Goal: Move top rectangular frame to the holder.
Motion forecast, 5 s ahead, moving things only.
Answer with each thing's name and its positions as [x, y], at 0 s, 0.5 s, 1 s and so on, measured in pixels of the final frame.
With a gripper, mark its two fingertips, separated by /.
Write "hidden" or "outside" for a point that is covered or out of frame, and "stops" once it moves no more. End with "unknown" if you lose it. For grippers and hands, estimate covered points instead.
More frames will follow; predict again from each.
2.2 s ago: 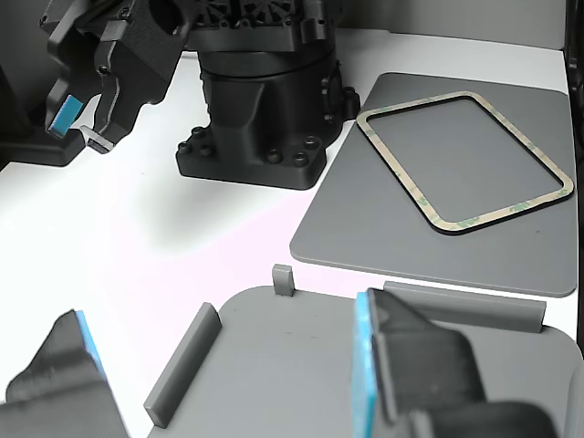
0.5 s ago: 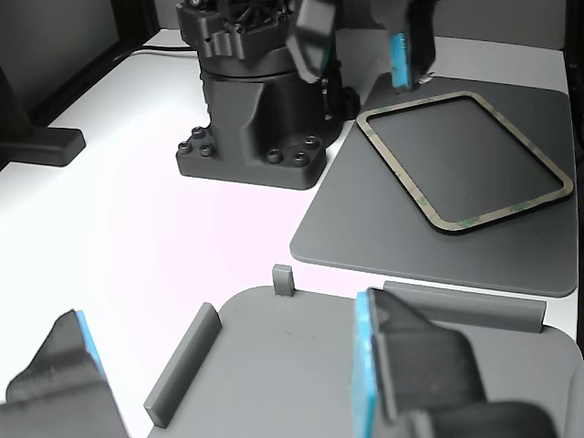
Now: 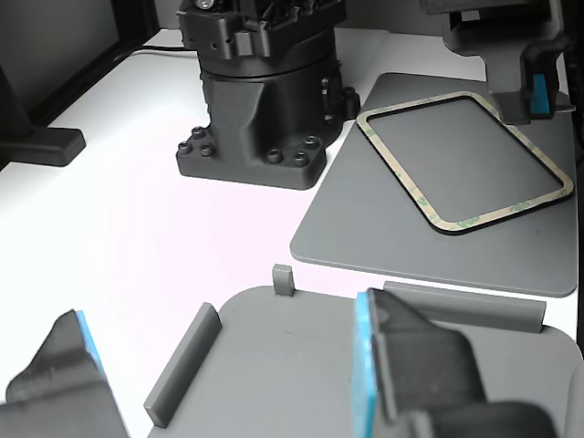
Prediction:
rectangular frame with tape backing: [464, 158] [464, 158] [464, 158] [464, 158] [464, 158] [464, 158] [464, 158] [464, 158] [464, 159] [492, 143] [537, 125]
left gripper: [541, 115]/[516, 122] [546, 142]/[549, 156] [548, 166]/[574, 185] [540, 175]/[565, 195] [531, 184]/[556, 205] [524, 191]/[549, 212] [519, 194]/[543, 215] [523, 198]/[542, 215] [528, 202]/[541, 215] [537, 182]/[542, 193] [542, 153]/[534, 162]

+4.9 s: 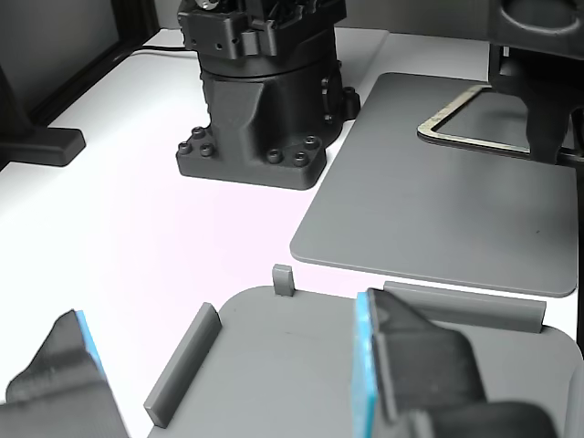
rectangular frame with tape backing: [530, 121] [563, 138] [533, 192] [461, 271] [413, 327] [389, 358] [375, 375] [372, 380] [369, 384] stops
left gripper: [548, 153]/[543, 163] [517, 151]/[498, 155] [418, 193]/[408, 198] [275, 264]/[287, 275] [192, 319]/[214, 333] [163, 352]/[187, 366] [157, 369]/[180, 383] [156, 374]/[179, 388] [156, 378]/[179, 392] stops

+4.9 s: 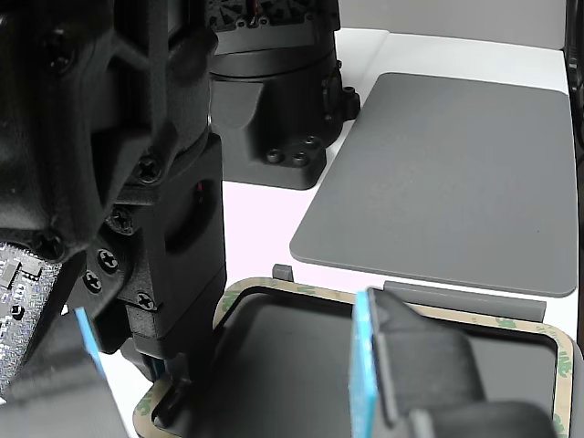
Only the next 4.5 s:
rectangular frame with tape backing: [368, 386] [369, 388] [370, 390] [370, 392] [370, 393] [370, 396] stops
left gripper: [158, 381]/[180, 395] [160, 384]/[182, 399] [162, 387]/[183, 402] [162, 388]/[183, 403] [143, 360]/[168, 379] [94, 288]/[129, 315] [45, 217]/[90, 252] [40, 164]/[85, 190] [46, 115]/[88, 129] [55, 133]/[98, 148]

